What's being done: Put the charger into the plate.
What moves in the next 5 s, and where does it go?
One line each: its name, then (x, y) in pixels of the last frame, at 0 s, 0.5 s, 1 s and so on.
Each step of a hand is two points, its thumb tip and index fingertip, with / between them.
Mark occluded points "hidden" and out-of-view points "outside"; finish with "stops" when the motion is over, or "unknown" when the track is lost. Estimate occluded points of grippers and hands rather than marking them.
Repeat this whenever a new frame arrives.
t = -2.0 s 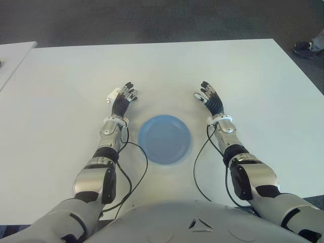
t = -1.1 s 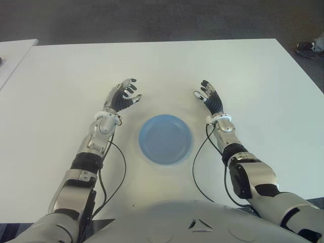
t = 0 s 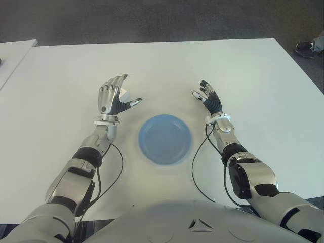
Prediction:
left robot hand: (142, 99)/(127, 75) (138, 103)/(121, 81) (140, 99)/(123, 78) (137, 100)/(120, 82) (135, 100)/(118, 83) (132, 98)/(115, 83) (134, 98)/(116, 84) stops

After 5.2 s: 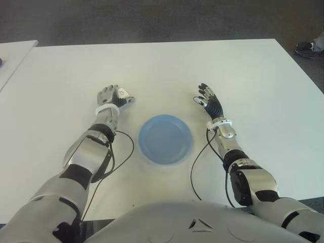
white charger: (119, 95) (119, 95) (122, 93) (126, 86) (127, 74) (137, 68) (157, 90) (163, 106) (165, 118) (164, 123) (157, 126)
left robot hand: (134, 98)/(117, 86) (132, 99)/(116, 85) (135, 98)/(119, 83) (139, 92)/(124, 76) (141, 80)/(125, 62) (152, 76)/(136, 54) (169, 102)/(160, 77) (174, 118)/(168, 93) (175, 131)/(171, 106) (174, 135)/(170, 111) (165, 135)/(167, 109)

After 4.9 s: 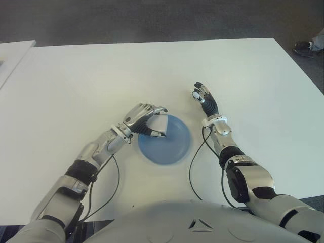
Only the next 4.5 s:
white charger: (157, 125) (155, 130) (157, 134) stops
left robot hand: (166, 136)/(167, 111) (165, 133)/(169, 100) (166, 133)/(171, 98) (163, 123)/(164, 87) (160, 113)/(157, 76) (149, 105)/(146, 79) (138, 97)/(134, 81) (127, 88)/(123, 83) (130, 88)/(124, 83) (132, 89)/(126, 84)

